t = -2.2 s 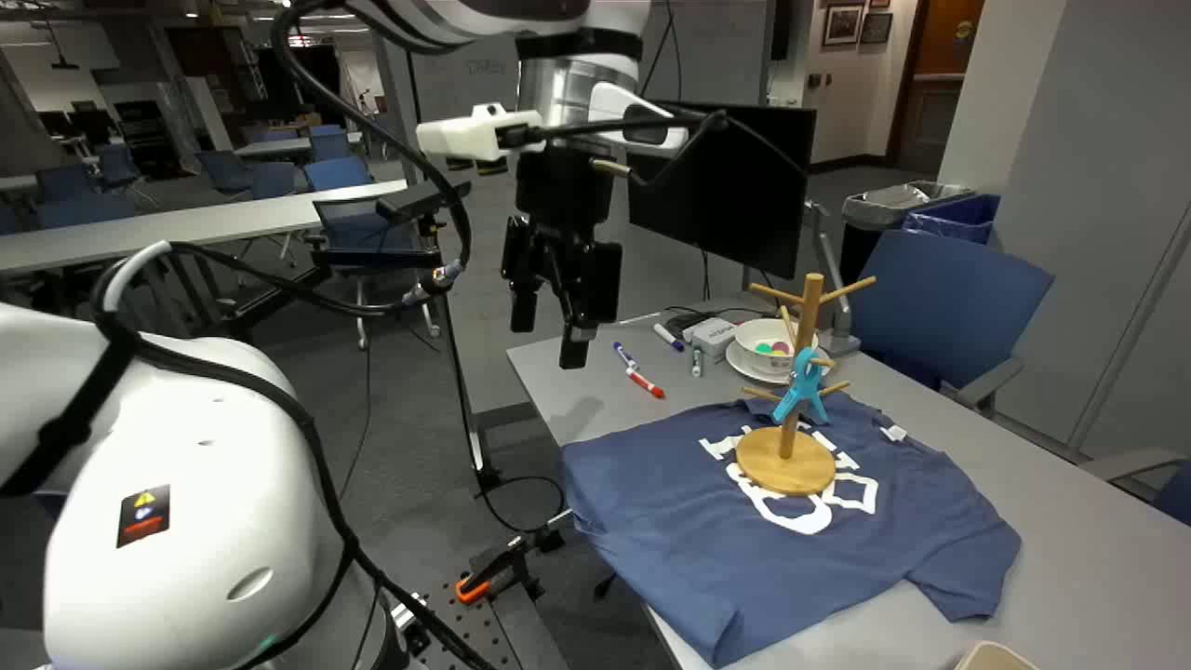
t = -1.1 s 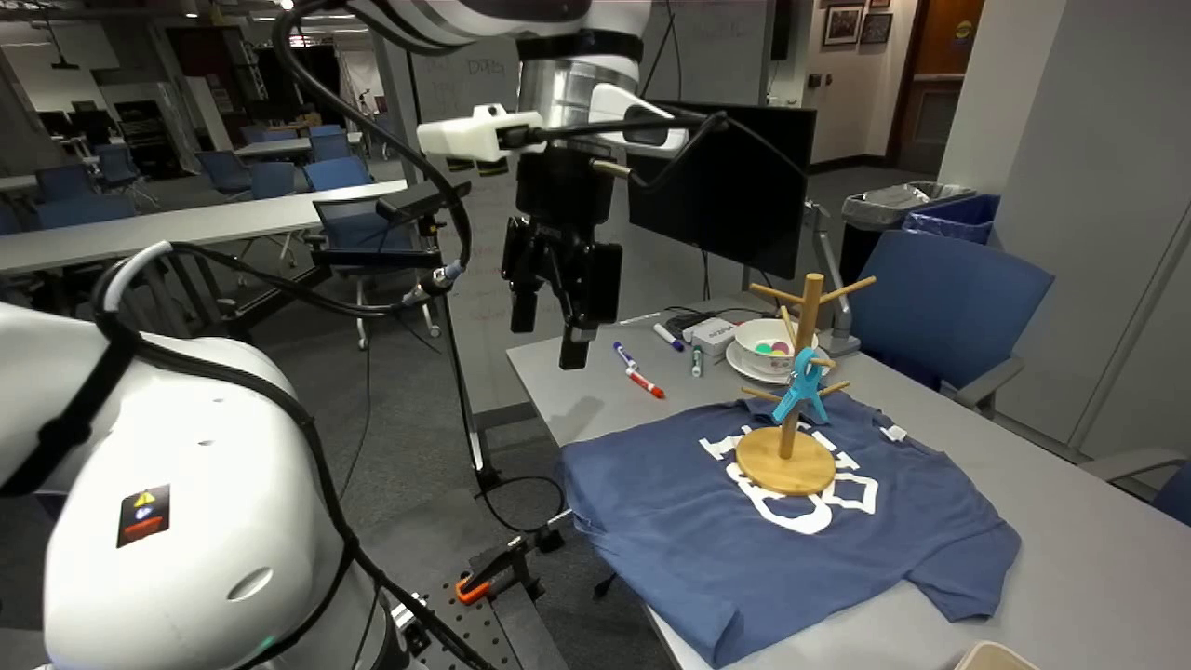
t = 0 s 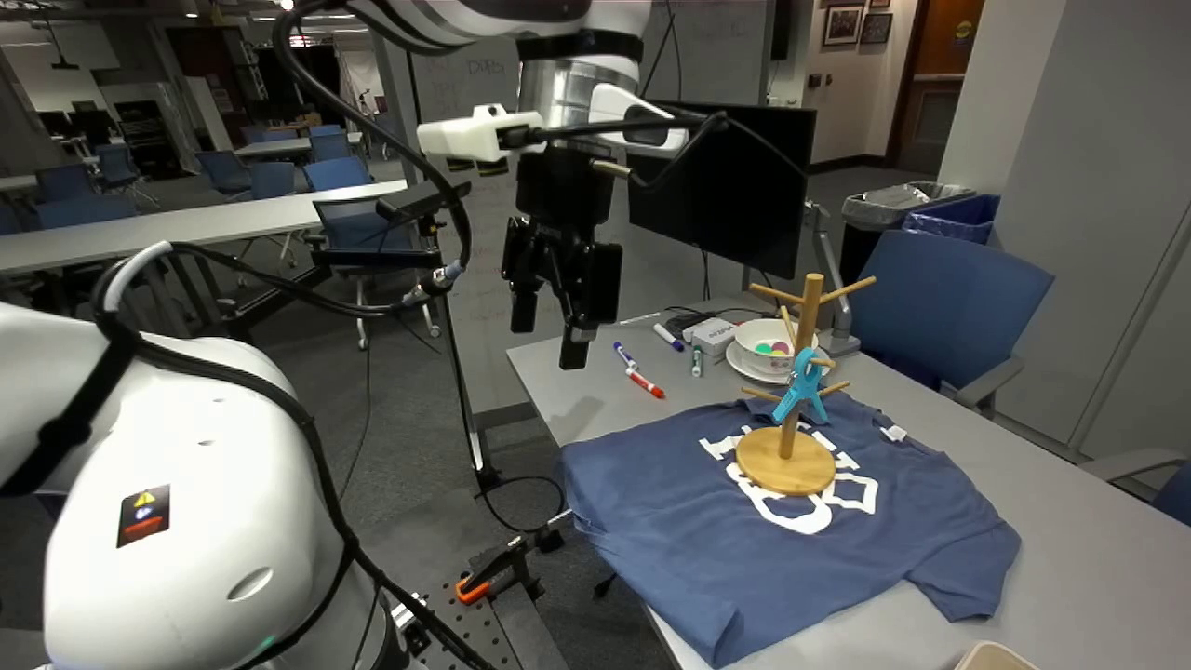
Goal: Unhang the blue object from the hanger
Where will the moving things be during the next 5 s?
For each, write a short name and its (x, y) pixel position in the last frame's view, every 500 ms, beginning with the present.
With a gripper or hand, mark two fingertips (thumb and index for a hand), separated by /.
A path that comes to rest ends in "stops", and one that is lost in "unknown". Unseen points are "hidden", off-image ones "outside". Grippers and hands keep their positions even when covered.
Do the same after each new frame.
operator's hand: outside outside outside outside outside outside (8, 509)/(36, 505) (26, 531)/(55, 537) (28, 539)/(63, 550) (30, 543)/(66, 551) (56, 567)/(82, 572)
gripper: (570, 367)/(523, 334) (570, 367)/(523, 334) (570, 367)/(523, 334) (572, 367)/(525, 334) (603, 361)/(555, 328) (645, 296)/(599, 275) (651, 300)/(606, 279) (670, 365)/(632, 338) (688, 393)/(655, 366) (688, 401)/(656, 373) (713, 415)/(682, 384)

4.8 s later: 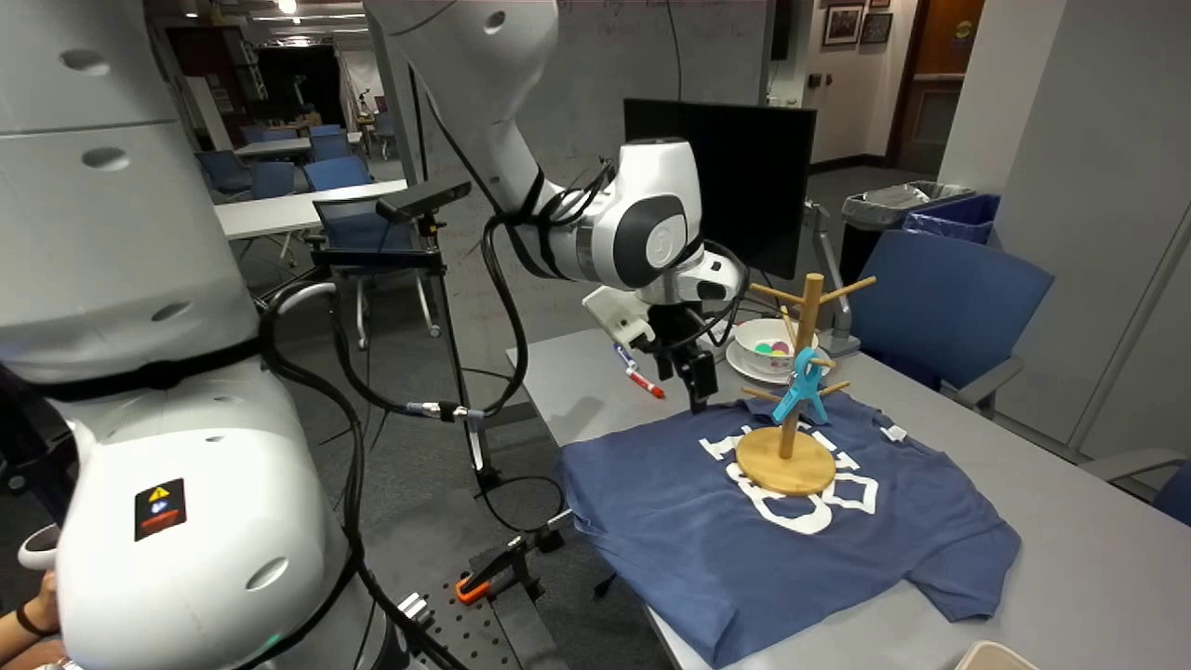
operator's hand: (50, 557)/(76, 562) (61, 577)/(87, 582) outside (38, 552)/(71, 540) (70, 558)/(94, 563) (79, 564)/(104, 569) (74, 562)/(103, 573) (75, 558)/(104, 577) (79, 561)/(109, 572) (86, 568)/(115, 579) (86, 571)/(114, 582)
gripper: (699, 411)/(668, 380) (743, 417)/(710, 386) (772, 412)/(737, 384) (773, 416)/(738, 387) (777, 431)/(745, 403) (793, 428)/(760, 401) (810, 428)/(777, 403) (819, 429)/(786, 405) (810, 430)/(779, 405) (808, 423)/(777, 399) (821, 429)/(789, 406)

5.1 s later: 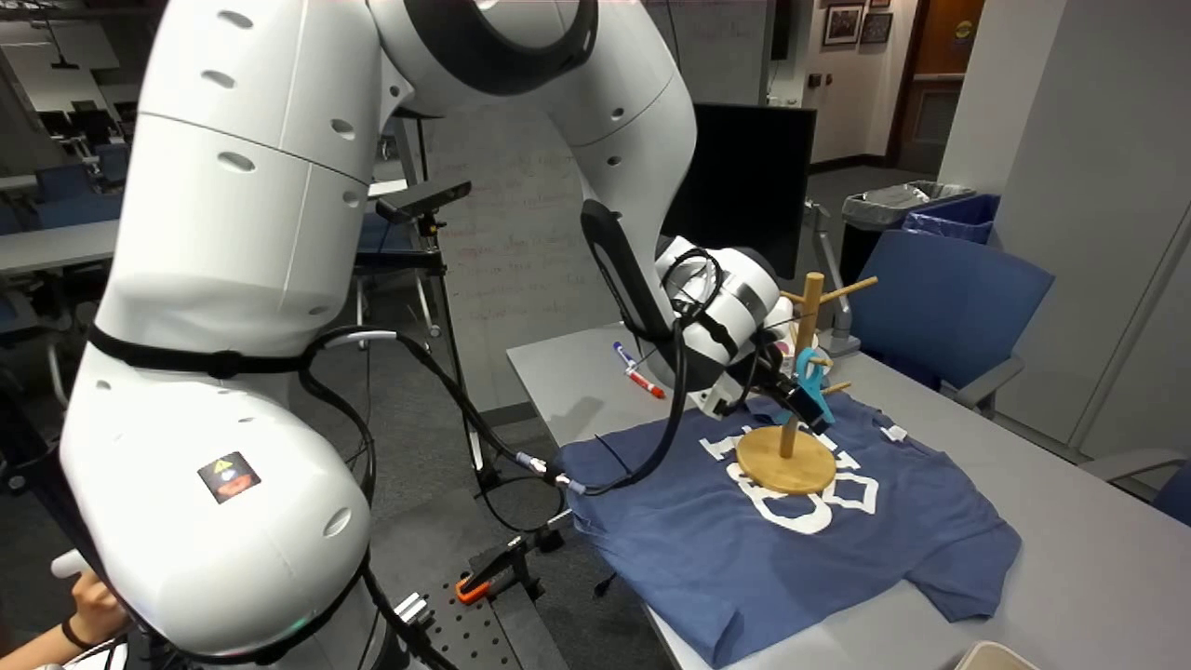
light blue plastic clip: (810, 385) (820, 385) (820, 384) (815, 373) (819, 378) (829, 384) (836, 387) (815, 411) (795, 435) hidden hidden
operator's hand: (86, 571)/(114, 582) (82, 570)/(110, 584) (54, 548)/(83, 557) (24, 539)/(59, 532) (4, 549)/(37, 545) (0, 564)/(9, 553) outside outside outside outside (61, 610)/(97, 620)
gripper: (822, 430)/(793, 409) (820, 428)/(810, 421) (820, 426)/(811, 420) (816, 414)/(807, 408) (818, 420)/(809, 414) (829, 430)/(820, 423) (834, 434)/(826, 427) (848, 449)/(839, 441) (786, 482)/(779, 472) (714, 501)/(707, 488) (668, 543)/(661, 530)

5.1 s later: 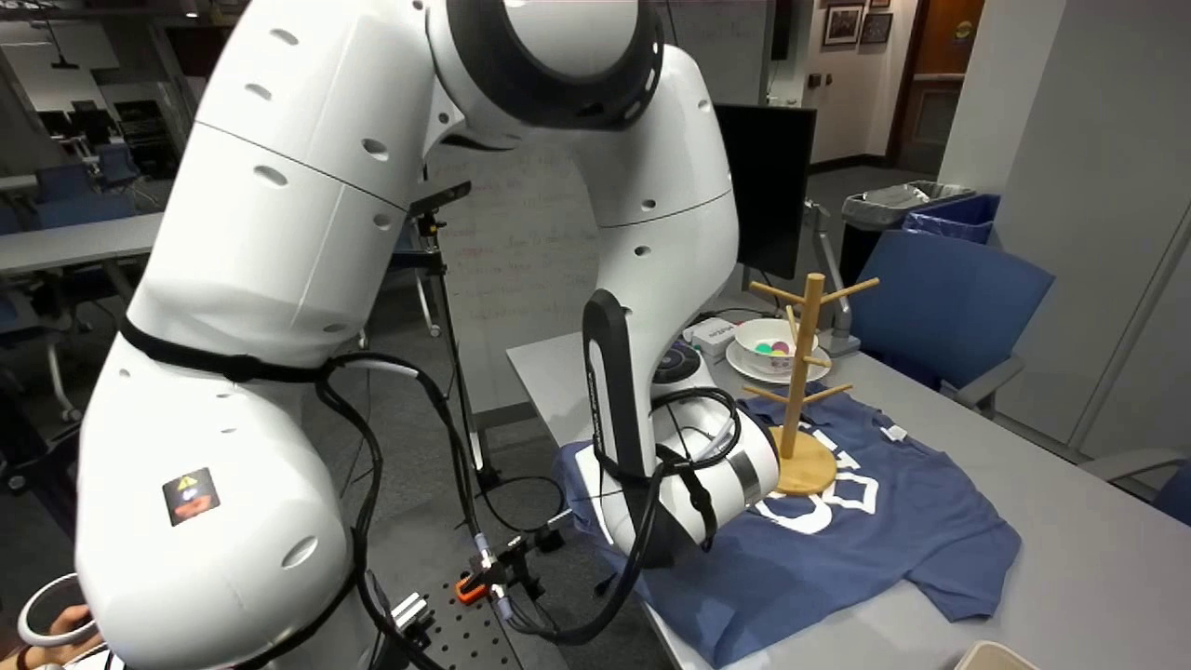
operator's hand: (61, 610)/(97, 620) (56, 595)/(99, 601) (48, 584)/(99, 585) (31, 576)/(88, 574) (8, 562)/(69, 558) outside outside outside outside outside outside
gripper: (666, 541)/(659, 527) (704, 518)/(696, 505) (738, 494)/(730, 483) (756, 501)/(731, 470) (759, 500)/(725, 460) (737, 478)/(698, 441) (735, 424)/(691, 395) (740, 383)/(693, 358) (740, 364)/(692, 341) stops

